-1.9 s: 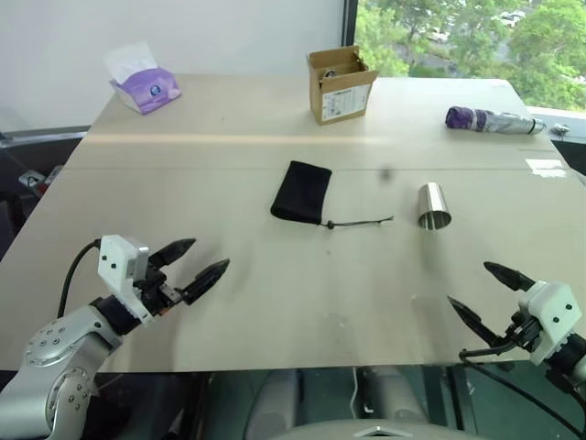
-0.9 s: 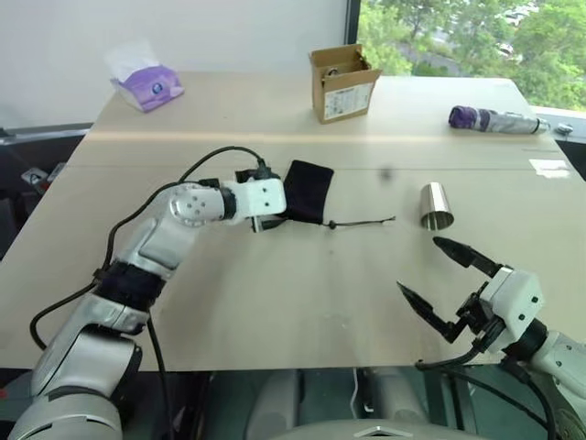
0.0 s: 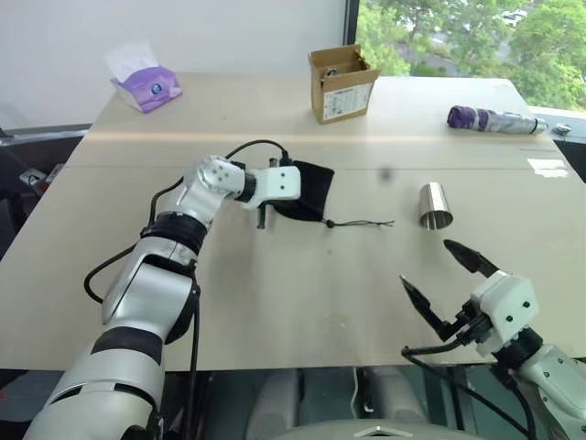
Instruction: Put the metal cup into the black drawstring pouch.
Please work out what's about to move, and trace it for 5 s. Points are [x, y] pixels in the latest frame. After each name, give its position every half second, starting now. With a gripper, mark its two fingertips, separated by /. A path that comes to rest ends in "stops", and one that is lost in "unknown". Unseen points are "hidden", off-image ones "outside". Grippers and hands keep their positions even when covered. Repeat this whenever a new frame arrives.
black drawstring pouch: [304, 191] [308, 187] [308, 181] [319, 181] [329, 186] [335, 191] [323, 168] [313, 157] [308, 189] [303, 194] [297, 185]
metal cup: [434, 205] [434, 205] [435, 204] [438, 200] [382, 201] [354, 203] [348, 187] [340, 188] [347, 211] [328, 213] [313, 201]
left gripper: [299, 196]/[299, 202] [308, 185]/[308, 189] [309, 176]/[309, 180] [319, 173]/[319, 177] [332, 180]/[332, 184] [352, 195]/[352, 199] [335, 185]/[335, 189] [337, 175]/[337, 178] [335, 200]/[335, 204] [329, 207]/[329, 211] [322, 203]/[322, 207]
right gripper: [400, 275]/[444, 240] [422, 237]/[465, 221] [400, 218]/[438, 210] [430, 203]/[439, 202] [379, 214]/[391, 209] [350, 216]/[362, 211] [341, 200]/[352, 196] [332, 201]/[343, 198] [339, 223]/[349, 220] [318, 226]/[327, 222] [305, 214]/[314, 210]

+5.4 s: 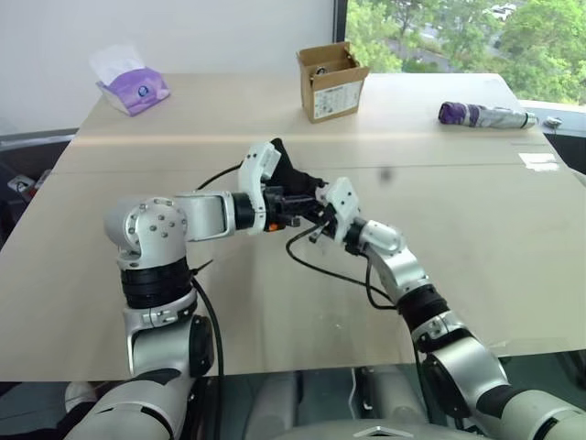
black drawstring pouch: [291, 177] [294, 174] [297, 170] [297, 200] [297, 196] [298, 192] [309, 200] [327, 215] [332, 216] [341, 215] [342, 213]
left gripper: [317, 200]/[317, 203] [320, 189]/[320, 193] [326, 176]/[326, 180] [308, 199]/[308, 203] [303, 188]/[303, 192] [298, 178]/[298, 181] [309, 165]/[315, 173] [352, 159]/[366, 176] [374, 167]/[380, 175] [360, 197]/[363, 201] [379, 181]/[389, 195]
right gripper: [299, 203]/[306, 199] [297, 194]/[304, 190] [297, 188]/[303, 183] [297, 209]/[303, 202] [315, 205]/[320, 200] [333, 202]/[338, 199] [365, 175]/[368, 172] [389, 131]/[394, 127] [396, 129]/[400, 124] [458, 153]/[462, 150] [459, 135]/[463, 130]

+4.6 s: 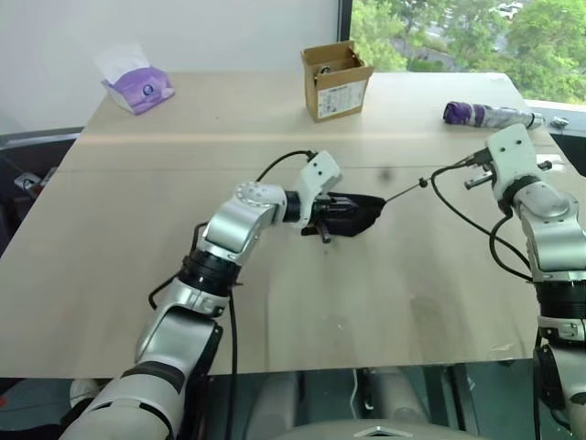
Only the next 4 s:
black drawstring pouch: [342, 214] [342, 213] [346, 211] [351, 210] [356, 209] [360, 209] [360, 215] [346, 218] [331, 216]
left gripper: [356, 203]/[358, 208] [384, 175]/[396, 191] [406, 158]/[421, 180] [405, 159]/[420, 179] [405, 160]/[419, 178] [407, 170]/[418, 183] [401, 194]/[407, 201] [360, 202]/[369, 210] [285, 192]/[309, 207]
right gripper: [472, 159]/[477, 156] [455, 129]/[459, 124] [446, 107]/[451, 103] [446, 103]/[451, 98] [447, 98]/[452, 93] [452, 101]/[457, 96] [482, 122]/[486, 117] [472, 164]/[485, 154] [436, 231]/[468, 209]

